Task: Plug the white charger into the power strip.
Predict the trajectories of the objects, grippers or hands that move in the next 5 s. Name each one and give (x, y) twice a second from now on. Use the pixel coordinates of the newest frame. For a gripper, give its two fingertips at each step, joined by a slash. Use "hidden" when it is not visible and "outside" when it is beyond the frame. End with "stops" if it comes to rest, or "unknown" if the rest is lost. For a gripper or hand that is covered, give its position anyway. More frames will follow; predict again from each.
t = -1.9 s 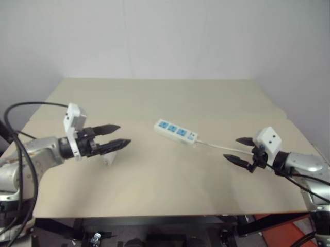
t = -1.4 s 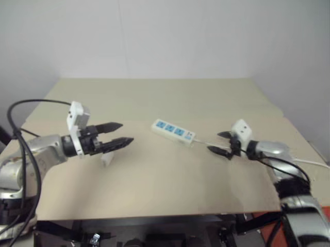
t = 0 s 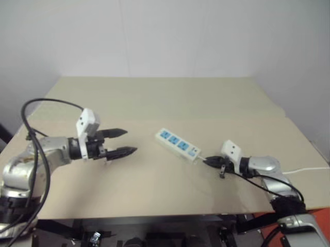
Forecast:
white charger: (108, 156) (108, 156) (108, 156) (108, 156) (107, 155) (104, 157) (103, 157) (103, 157) (103, 157) (103, 157) (121, 120)
left gripper: (128, 132)/(138, 149) (131, 134)/(140, 151) (131, 133)/(140, 150) (128, 124)/(140, 139) (124, 109)/(140, 120) (107, 117)/(128, 129) (96, 132)/(119, 142) (94, 143)/(117, 151) (95, 148)/(117, 155) (101, 151)/(112, 155) (124, 112)/(131, 115)
right gripper: (205, 158)/(203, 161) (208, 154)/(199, 166) (200, 151)/(190, 163) (196, 150)/(186, 161) (194, 149)/(184, 161) (192, 149)/(182, 160) (191, 147)/(181, 158) stops

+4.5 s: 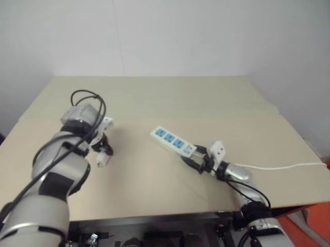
white power strip: (173, 143) (174, 143) (169, 149) (158, 164) (154, 168) (153, 169) stops
white charger: (103, 157) (121, 120) (141, 117) (150, 139) (161, 154) (163, 159) (164, 162) stops
left gripper: (101, 151)/(112, 155) (124, 112)/(131, 115) (148, 106)/(149, 110) (158, 129)/(158, 135) (169, 145)/(169, 152) (171, 151)/(170, 159) (172, 154)/(171, 162) (171, 156)/(170, 164) (171, 155)/(170, 163) stops
right gripper: (191, 146)/(181, 157) (192, 146)/(182, 157) (189, 149)/(181, 162) (180, 156)/(176, 175) (176, 158)/(173, 178) (175, 160)/(172, 179) stops

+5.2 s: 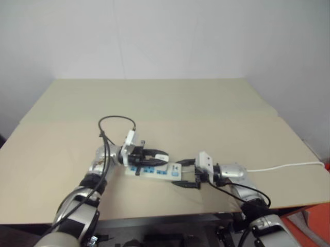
left gripper: (169, 155)/(168, 163) (168, 154)/(167, 161) (168, 154)/(168, 161) (169, 153)/(168, 161) (169, 154)/(169, 161) (170, 157)/(169, 164) (171, 157)/(170, 165) (169, 159)/(169, 167) (168, 160)/(168, 168) (164, 155)/(162, 175) (146, 143)/(144, 164)

